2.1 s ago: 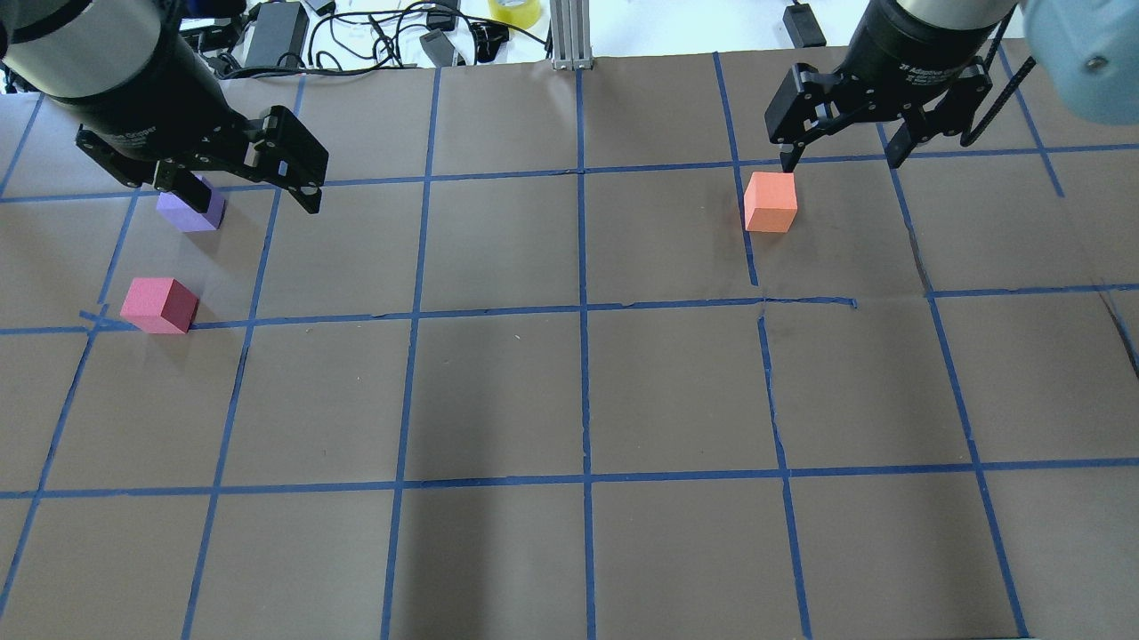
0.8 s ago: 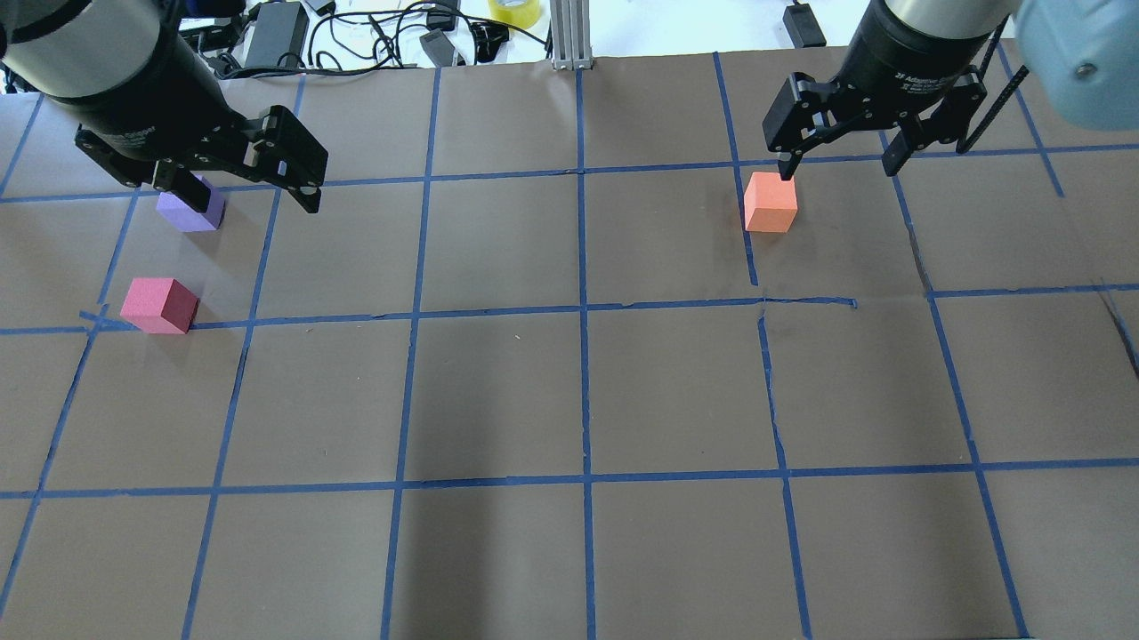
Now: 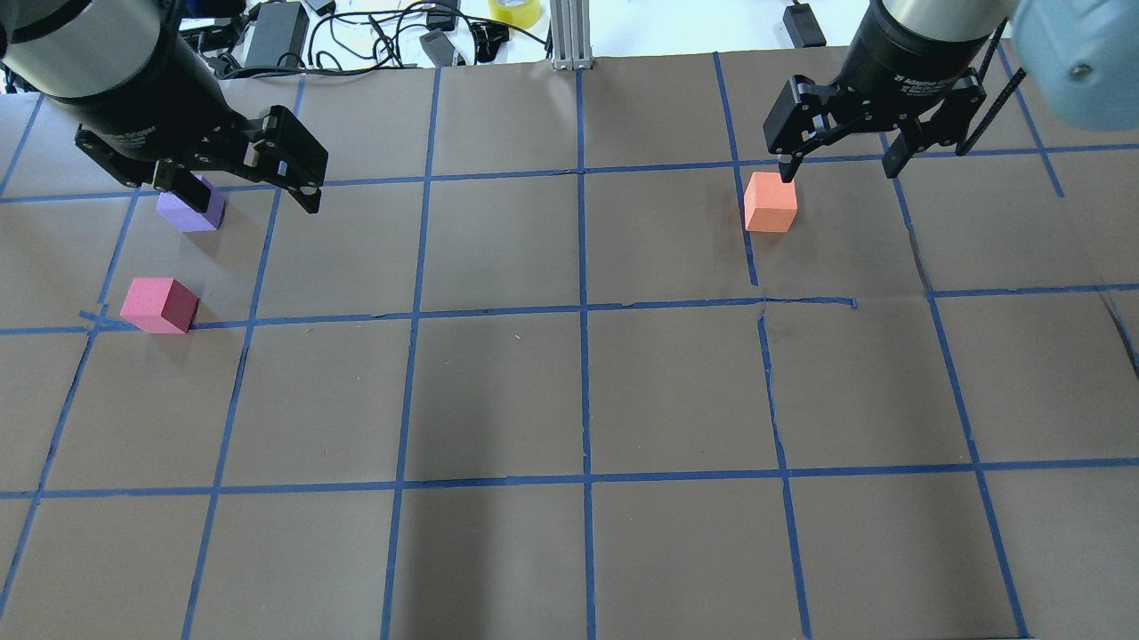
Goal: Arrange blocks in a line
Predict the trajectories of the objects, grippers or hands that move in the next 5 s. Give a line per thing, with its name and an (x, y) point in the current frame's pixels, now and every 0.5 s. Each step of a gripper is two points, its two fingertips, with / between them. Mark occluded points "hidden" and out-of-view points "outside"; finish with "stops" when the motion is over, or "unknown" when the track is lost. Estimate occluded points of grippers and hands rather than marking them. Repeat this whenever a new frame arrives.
orange block: (771, 203) (771, 203) (771, 203) (771, 203) (771, 203) (771, 203) (769, 203) (768, 204) (750, 189) (699, 177) (639, 188)
robot's right gripper: (789, 174)/(884, 170) (790, 174)/(884, 171) (787, 171)/(876, 170) (763, 164)/(838, 164) (749, 174)/(814, 175) (747, 187)/(808, 192) (743, 194)/(803, 199) (746, 203)/(794, 206) (748, 190)/(784, 191) (684, 171)/(720, 169) (611, 196)/(647, 192)

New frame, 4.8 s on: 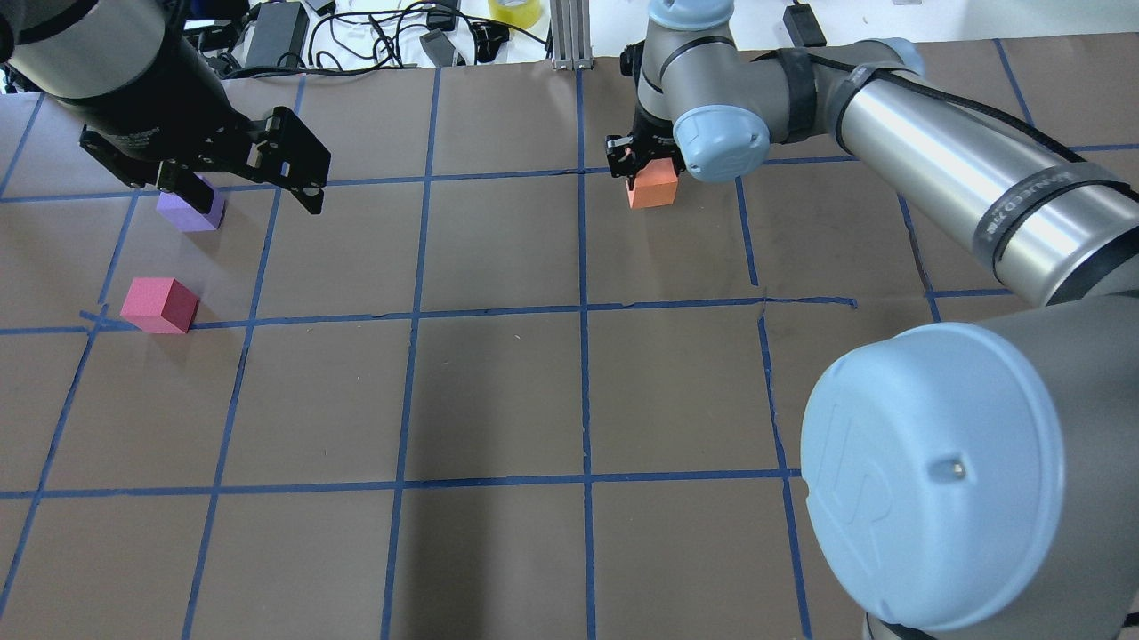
orange block: (651, 181) (613, 202) (560, 228) (558, 230) (557, 230) (557, 229) (557, 229) (557, 229) (557, 229) (558, 228) (540, 220)
robot's left gripper: (220, 208)/(319, 207) (220, 208)/(319, 207) (220, 208)/(319, 207) (220, 209)/(320, 208) (222, 204)/(320, 203) (254, 191)/(346, 184) (304, 164)/(387, 149) (426, 177)/(496, 161) (503, 204)/(563, 190) (530, 225)/(585, 212) (521, 210)/(553, 205)
robot's right gripper: (637, 183)/(673, 179) (572, 214)/(607, 210) (548, 230)/(583, 228) (545, 233)/(583, 231) (530, 223)/(590, 221) (573, 172)/(640, 173) (708, 122)/(792, 121) (752, 135)/(842, 132) (771, 181)/(866, 177) (803, 182)/(896, 172) (806, 204)/(902, 203)

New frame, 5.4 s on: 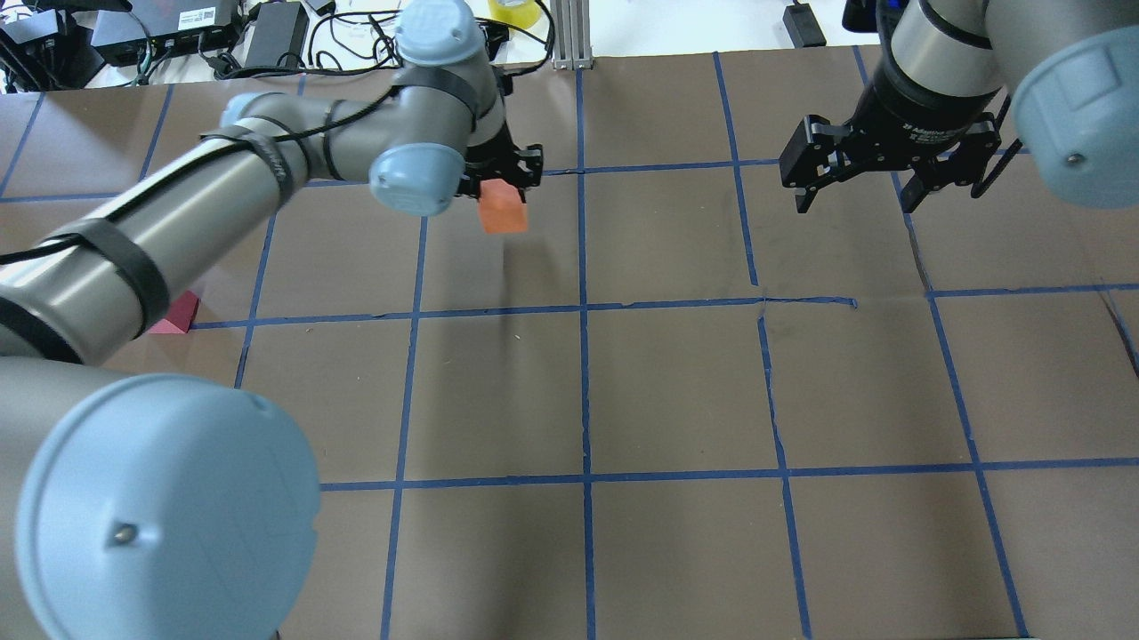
orange block: (502, 204) (300, 192) (172, 202) (161, 215) (150, 228) (155, 239) (166, 248) (171, 253) stops
robot's left gripper: (413, 185)/(447, 180) (247, 180)/(283, 176) (155, 198)/(186, 196) (145, 217)/(175, 214) (139, 226)/(169, 223) (146, 233)/(175, 230) (160, 244)/(188, 241) (165, 249)/(193, 246) (160, 250)/(194, 248) (134, 231)/(186, 229) (159, 186)/(221, 177)

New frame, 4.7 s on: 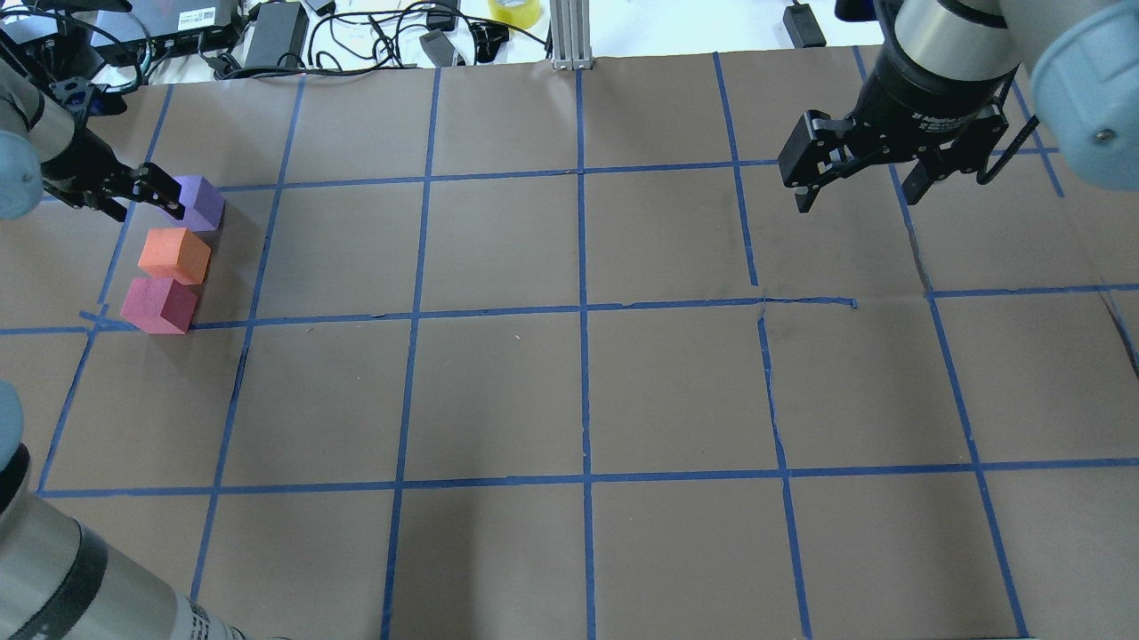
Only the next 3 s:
robot's left gripper: (132, 216)/(186, 213) (187, 177)/(255, 168) (316, 191)/(404, 195) (324, 201)/(420, 204) (285, 205)/(386, 207) stops

